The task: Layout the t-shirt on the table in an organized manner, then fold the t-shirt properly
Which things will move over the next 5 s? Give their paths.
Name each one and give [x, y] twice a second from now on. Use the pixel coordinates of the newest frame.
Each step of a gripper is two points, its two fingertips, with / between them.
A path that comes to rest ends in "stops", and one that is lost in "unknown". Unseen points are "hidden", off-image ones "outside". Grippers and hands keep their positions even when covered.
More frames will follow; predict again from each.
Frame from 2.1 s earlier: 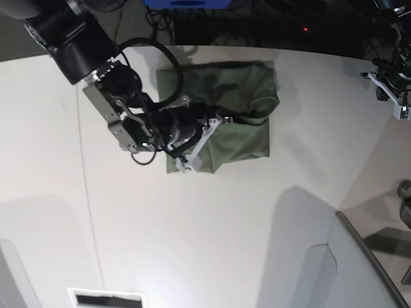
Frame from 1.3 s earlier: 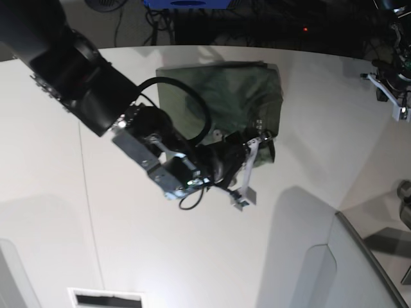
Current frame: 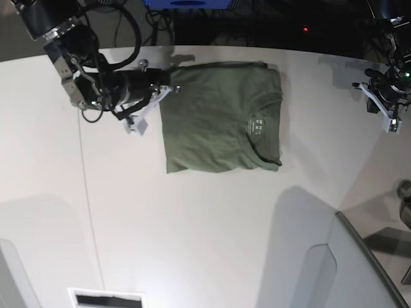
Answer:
olive green t-shirt: [221, 117] [221, 117] [219, 116] [218, 115] [218, 115] [218, 115] [220, 115] [229, 119] [239, 122] [236, 121] [197, 127]
robot's left gripper: [371, 112]/[371, 112] [369, 104]/[369, 104] [368, 101]/[368, 101] [342, 106]/[342, 106] [325, 113]/[313, 113] [306, 115]/[290, 115] [284, 120]/[259, 121] [251, 115]/[231, 113] [264, 121]/[261, 120] [259, 141]/[258, 137] [208, 154]/[207, 150]
robot's right gripper: [171, 85]/[171, 85] [177, 102]/[177, 102] [182, 82]/[182, 82] [186, 104]/[186, 104] [159, 98]/[159, 98] [158, 98]/[157, 98] [157, 93]/[157, 93] [157, 93]/[157, 93] [156, 94]/[156, 94] [151, 100]/[151, 100] [106, 118]/[106, 118]

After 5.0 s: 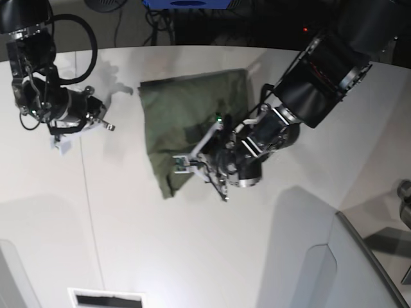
olive green t-shirt: [197, 127] [179, 127] [175, 125] [171, 123] [172, 124] [173, 127] [173, 127] [173, 127] [174, 124] stops
robot's left gripper: [208, 154]/[207, 150] [184, 153]/[184, 149] [179, 154]/[178, 150] [169, 148]/[169, 144] [173, 154]/[174, 149] [177, 207]/[179, 167] [192, 150]/[192, 150] [200, 99]/[200, 99] [221, 83]/[221, 83] [210, 79]/[210, 79] [224, 103]/[224, 103]
robot's right gripper: [106, 118]/[106, 118] [115, 129]/[115, 129] [159, 118]/[159, 118] [157, 111]/[157, 111] [152, 104]/[151, 104] [151, 104]/[151, 104] [157, 123]/[157, 123] [149, 106]/[149, 106] [146, 105]/[146, 105] [145, 94]/[145, 94] [144, 120]/[143, 120]

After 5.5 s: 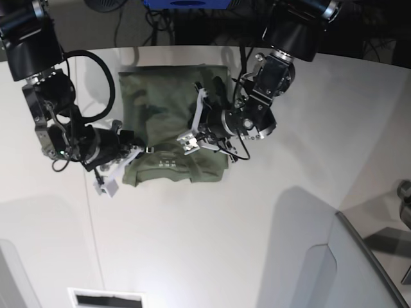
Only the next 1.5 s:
olive green t-shirt: [175, 124] [182, 124] stops
robot's left gripper: [192, 129]/[192, 129] [211, 152]/[210, 151] [263, 117]/[263, 117] [283, 36]/[283, 36]
robot's right gripper: [145, 152]/[145, 152] [140, 160]/[140, 160] [63, 151]/[63, 151] [54, 73]/[54, 73]

